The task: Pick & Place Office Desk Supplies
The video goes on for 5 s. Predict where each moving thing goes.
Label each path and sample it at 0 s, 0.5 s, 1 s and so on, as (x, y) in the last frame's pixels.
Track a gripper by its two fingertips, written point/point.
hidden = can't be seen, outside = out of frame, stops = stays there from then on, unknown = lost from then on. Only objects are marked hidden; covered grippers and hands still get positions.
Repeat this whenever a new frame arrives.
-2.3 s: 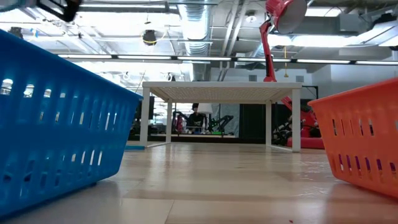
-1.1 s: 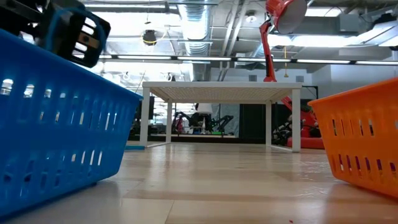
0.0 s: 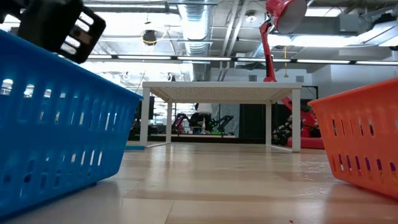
robot's left gripper: (23, 8)/outside outside outside outside outside outside outside outside (70, 13)/outside (113, 96)/(117, 95) (92, 112)/(96, 114)

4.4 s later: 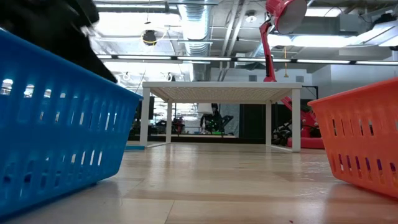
robot's left gripper: (117, 85)/(118, 83) (96, 117)/(101, 119) (84, 112)/(87, 112) (70, 130)/(73, 133) (68, 133)/(70, 136) (63, 137)/(64, 139) (67, 137)/(69, 139) (74, 135)/(78, 137) (85, 138)/(89, 139) (80, 141)/(84, 143) (81, 138)/(85, 140)

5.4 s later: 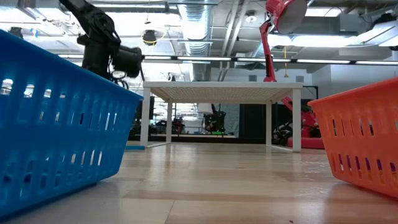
white perforated shelf: (222, 102) (222, 102) (237, 101) (248, 101) stops
robot's left gripper: (84, 127)/(88, 128) (76, 147)/(80, 149) (115, 132)/(116, 130) (93, 134)/(96, 135) (87, 145)/(91, 147) (97, 137)/(97, 137) (109, 96)/(109, 96) (86, 16)/(86, 16) (13, 7)/(13, 7) outside (11, 2)/outside

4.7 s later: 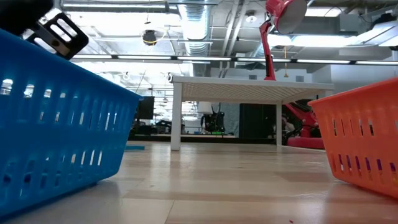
white perforated shelf: (248, 101) (248, 101) (248, 101) (247, 101) (245, 101) (242, 102) (239, 102) (235, 102) stops
robot's left gripper: outside outside (206, 45)/(205, 37) (206, 85)/(207, 81) (196, 95)/(198, 92) (191, 99)/(193, 97) (187, 79)/(189, 76) (177, 53)/(178, 49) (109, 107)/(110, 107) (106, 140)/(108, 139) (113, 139)/(112, 139)

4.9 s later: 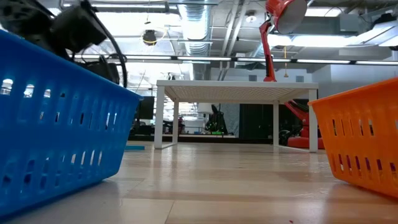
blue-handled scissors: (127, 147) (128, 147) (127, 147) hidden (78, 60) (50, 27) hidden hidden hidden hidden hidden
robot's left gripper: (111, 141)/(111, 141) (115, 152)/(115, 153) (119, 155)/(119, 155) (111, 121)/(111, 121) (75, 41)/(75, 41) (28, 12)/(25, 10) (70, 26)/outside (122, 44)/(126, 39) (110, 98)/(117, 97) (97, 136)/(103, 137) (96, 143)/(102, 145)

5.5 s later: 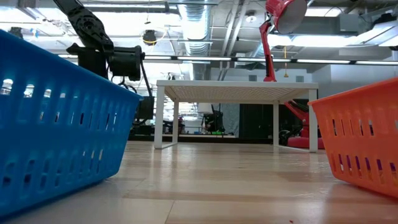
blue-handled scissors: hidden hidden hidden (52, 36) (47, 25) (47, 26) hidden hidden hidden hidden hidden
robot's left gripper: (89, 145)/(95, 147) (93, 146)/(93, 146) (85, 111)/(85, 111) (18, 2)/(18, 2) outside outside outside (118, 65)/(93, 51) (83, 79)/(47, 70) (93, 83)/(61, 73) (104, 120)/(75, 115)
robot's right gripper: outside outside outside outside outside outside outside outside/(355, 3) outside/(354, 8) stops

